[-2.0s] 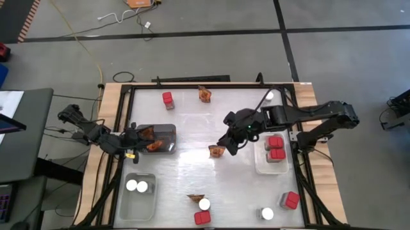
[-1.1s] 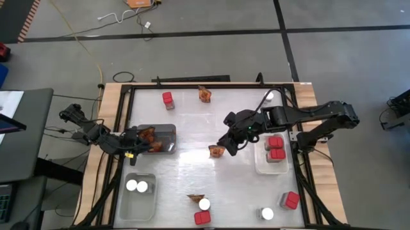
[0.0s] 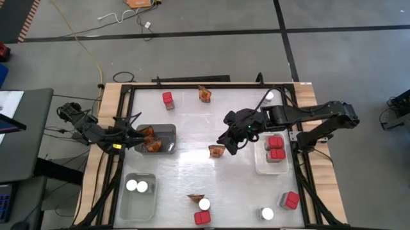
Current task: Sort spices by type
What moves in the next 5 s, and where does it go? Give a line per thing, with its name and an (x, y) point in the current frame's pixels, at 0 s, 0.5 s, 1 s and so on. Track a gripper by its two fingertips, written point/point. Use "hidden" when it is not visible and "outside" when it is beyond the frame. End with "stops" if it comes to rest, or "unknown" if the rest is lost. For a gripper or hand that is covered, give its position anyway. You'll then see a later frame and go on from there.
robot's left gripper: (147, 136)/(146, 140) (149, 137)/(149, 142) (164, 149)/(163, 157) (176, 147)/(177, 152) (176, 146)/(177, 152) (173, 150)/(173, 156) (171, 154)/(171, 160) stops
robot's right gripper: (217, 142)/(219, 139) (222, 139)/(225, 135) (223, 140)/(228, 132) (237, 141)/(242, 132) (237, 162)/(243, 152) (216, 196)/(220, 183) (202, 222)/(200, 208) (199, 227)/(196, 214) (202, 227)/(199, 214) (202, 224)/(199, 211) (199, 223)/(198, 210)

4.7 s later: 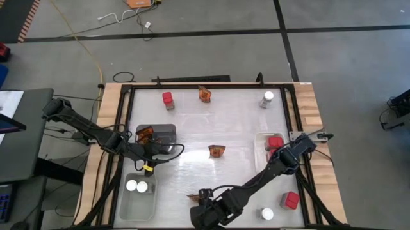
robot's right gripper: (200, 225)/(199, 211) (198, 223)/(198, 209) (196, 216)/(198, 203) (196, 210)/(198, 197) (195, 211)/(199, 194) (202, 205)/(207, 187) (191, 217)/(191, 198) (198, 225)/(196, 207) (206, 228)/(203, 211) (202, 226)/(201, 209) (208, 228)/(206, 210)

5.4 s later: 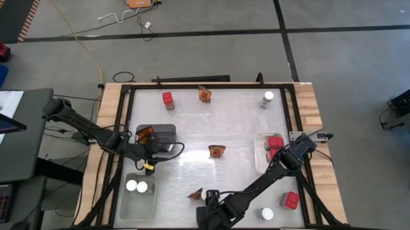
red-lidded square spice jar: hidden hidden hidden (216, 163) (245, 150) (263, 138) (263, 140) stops
robot's left gripper: (169, 152)/(169, 159) (169, 152)/(169, 159) (169, 152)/(169, 158) (169, 151)/(169, 158) (169, 146)/(170, 152) (169, 143)/(171, 148) stops
robot's right gripper: (207, 226)/(207, 209) (203, 225)/(203, 212) (187, 200)/(189, 187) (215, 172)/(220, 161) (243, 154)/(250, 145) (257, 141)/(267, 139) (259, 142)/(269, 142) (259, 144)/(269, 144) (257, 145)/(267, 145) (256, 145)/(267, 145) (259, 142)/(271, 142)

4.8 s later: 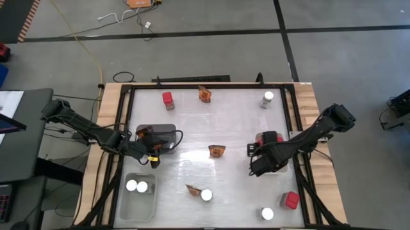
robot's right gripper: (258, 143)/(269, 143) (255, 144)/(267, 142) (243, 150)/(254, 147) (241, 151)/(252, 147) (241, 151)/(252, 147) (241, 152)/(252, 148) (247, 182)/(257, 177) (259, 205)/(272, 203) (260, 213)/(272, 211) (261, 212)/(273, 210) (259, 215)/(271, 213)

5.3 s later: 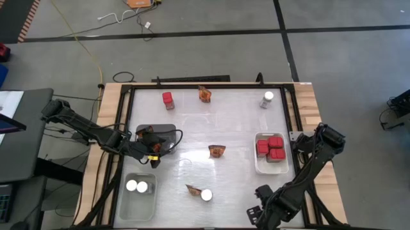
robot's right gripper: (259, 216)/(271, 211) (256, 209)/(268, 204) (257, 197)/(268, 192) (255, 189)/(272, 183) (262, 199)/(279, 198) (260, 210)/(278, 211) (258, 217)/(275, 219) (254, 217)/(270, 219) (257, 212)/(270, 212) (255, 210)/(265, 209) (230, 183)/(238, 177)

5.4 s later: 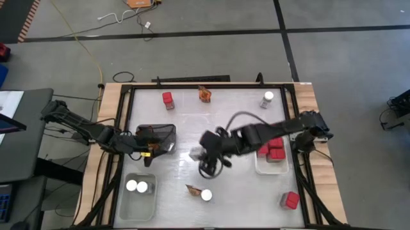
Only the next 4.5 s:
robot's left gripper: (165, 142)/(167, 151) (162, 145)/(164, 156) (171, 148)/(172, 160) (187, 151)/(188, 163) (207, 145)/(208, 158) (208, 140)/(210, 152) (212, 144)/(212, 157) stops
robot's right gripper: (199, 158)/(203, 149) (190, 161)/(193, 152) (198, 162)/(201, 152) (203, 158)/(205, 148) (210, 153)/(211, 142) (213, 155)/(214, 144) (208, 155)/(208, 144) (206, 156)/(206, 144) (206, 156)/(206, 144) (211, 155)/(212, 140)

